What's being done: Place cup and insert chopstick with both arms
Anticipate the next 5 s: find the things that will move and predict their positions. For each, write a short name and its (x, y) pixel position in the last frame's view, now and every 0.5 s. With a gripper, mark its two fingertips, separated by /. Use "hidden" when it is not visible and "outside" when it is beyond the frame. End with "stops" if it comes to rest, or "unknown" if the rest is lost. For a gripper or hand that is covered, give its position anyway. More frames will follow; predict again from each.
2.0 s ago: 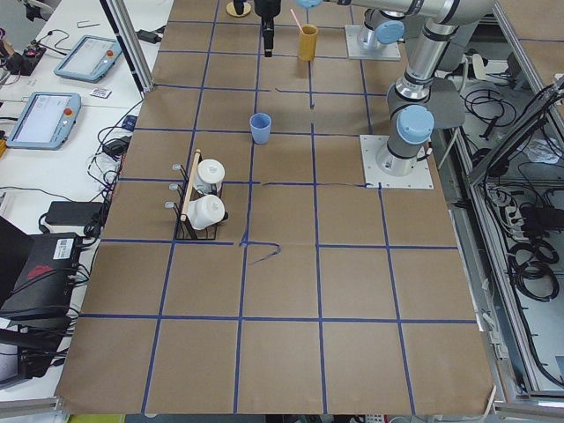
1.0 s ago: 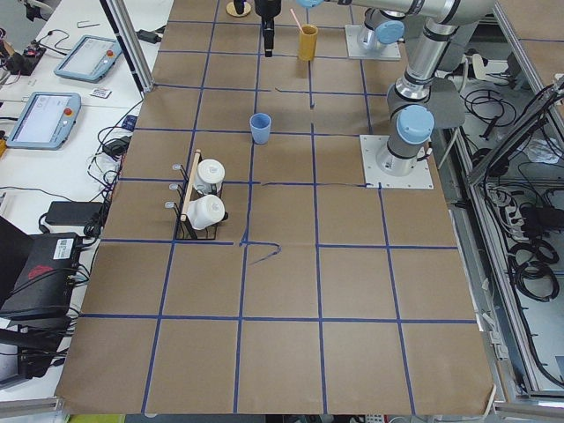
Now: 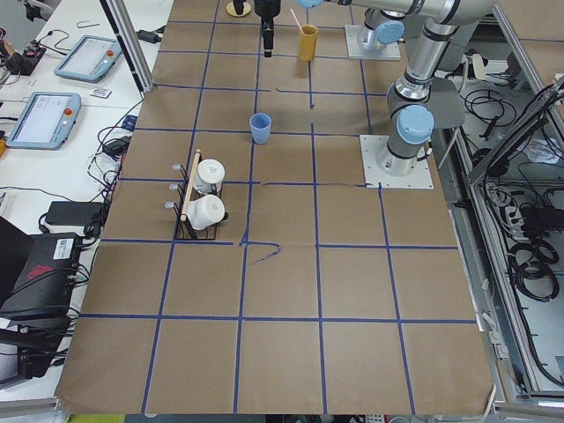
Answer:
light blue cup: (260, 129) (260, 129) (260, 129) (260, 129) (260, 129) (260, 129) (260, 129) (260, 129) (259, 127) (257, 121) (255, 116)
robot's left gripper: (268, 58)/(267, 40) (269, 58)/(267, 41) (269, 59)/(267, 41) (269, 60)/(267, 42) (270, 70)/(268, 52) (273, 101)/(272, 84) (280, 121)/(279, 106) (265, 116)/(264, 103) (264, 123)/(264, 112) (264, 123)/(264, 119) (261, 118)/(261, 117)
robot's right gripper: outside outside outside outside (280, 4)/outside (284, 14)/outside (291, 21)/(292, 8) (294, 22)/(295, 15) stops

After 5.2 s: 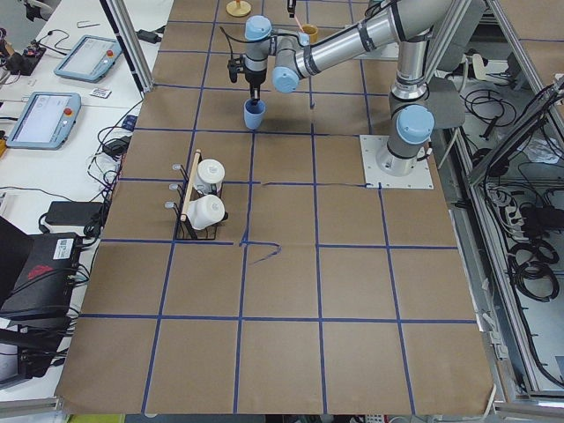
light blue cup: (254, 114) (255, 100) (257, 86) (257, 78) stops
pink chopstick: (301, 30) hidden hidden hidden hidden hidden hidden hidden (252, 42) (251, 54) (250, 62)
robot's left gripper: (254, 106)/(254, 105) (248, 73)/(247, 72) (255, 72)/(255, 71) (256, 71)/(256, 67) (252, 63)/(251, 47) (268, 52)/(266, 36) (282, 65)/(279, 47) (285, 64)/(281, 46) stops
robot's right gripper: (292, 19)/(292, 17) (290, 16)/(290, 14) (289, 9)/(289, 7) outside outside outside outside (247, 4)/(247, 3) (246, 16)/(246, 15) (246, 23)/(246, 21) (246, 23)/(249, 15)

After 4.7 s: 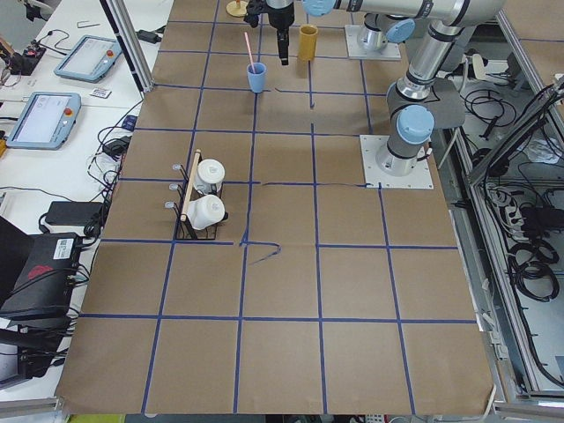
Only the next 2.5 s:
robot's right gripper: (246, 23)/(247, 21) (246, 22)/(250, 12) (263, 15)/(265, 1) (271, 4)/outside outside outside

